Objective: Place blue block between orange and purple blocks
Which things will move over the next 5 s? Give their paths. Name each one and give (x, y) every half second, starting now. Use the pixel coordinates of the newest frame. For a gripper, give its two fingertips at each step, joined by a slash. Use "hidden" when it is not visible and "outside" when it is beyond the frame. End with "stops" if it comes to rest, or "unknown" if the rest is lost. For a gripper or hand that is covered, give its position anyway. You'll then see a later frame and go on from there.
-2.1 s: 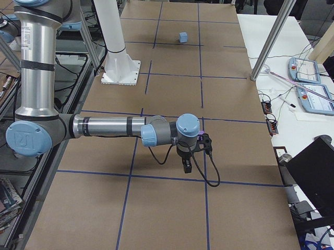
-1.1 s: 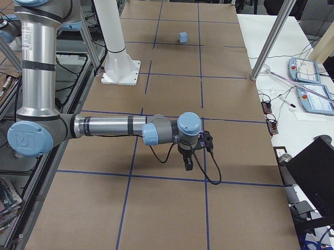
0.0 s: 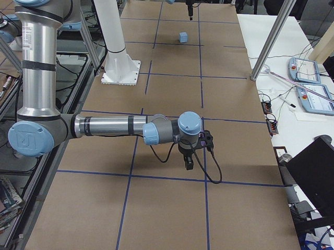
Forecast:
light blue block: (183, 37) (183, 37) (183, 37) (184, 37) (185, 38) (186, 40) (186, 51) (185, 58) (183, 65) (182, 72) (182, 72)
robot's left gripper: (189, 18)/(190, 22) (186, 27)/(187, 32) (184, 32)/(184, 37) (182, 34)/(183, 40) (182, 36)/(182, 41) (186, 40)/(186, 43) (186, 52)/(186, 55) (182, 69)/(182, 73) (181, 70)/(181, 76) (186, 58)/(186, 65) (193, 33)/(192, 40)
robot's right gripper: (184, 149)/(188, 166) (184, 150)/(188, 167) (184, 150)/(187, 167) (184, 150)/(187, 167) (184, 150)/(187, 167) (184, 150)/(187, 167) (184, 150)/(187, 167) (184, 150)/(187, 167) (184, 150)/(187, 167) (186, 147)/(191, 164) (197, 128)/(201, 143)

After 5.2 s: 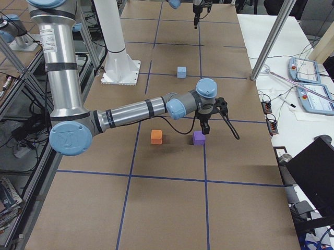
light blue block: (182, 72) (182, 72) (182, 72) (182, 72) (182, 72) (182, 72) (183, 72) (188, 75) (187, 96) (185, 120) (180, 132)
robot's left gripper: (197, 24)/(194, 30) (197, 0)/(194, 6) outside stops
robot's right gripper: (200, 118)/(204, 132) (201, 94)/(204, 107) (195, 73)/(197, 84) (187, 61)/(188, 70) (185, 63)/(185, 70) (181, 70)/(182, 77) (181, 71)/(181, 77) (187, 73)/(187, 78) (190, 93)/(191, 98) (184, 118)/(185, 124) (177, 133)/(177, 140)

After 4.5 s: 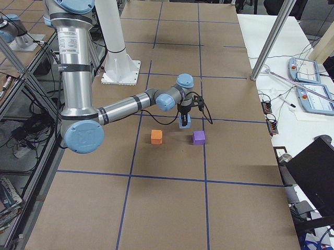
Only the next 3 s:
light blue block: (185, 121) (180, 133) (178, 137) (178, 137) hidden hidden hidden
robot's right gripper: (184, 119)/(184, 125) (177, 133)/(177, 140) (179, 131)/(180, 144) (184, 130)/(185, 145) (180, 145)/(183, 162) (170, 154)/(172, 172) (170, 154)/(172, 172)

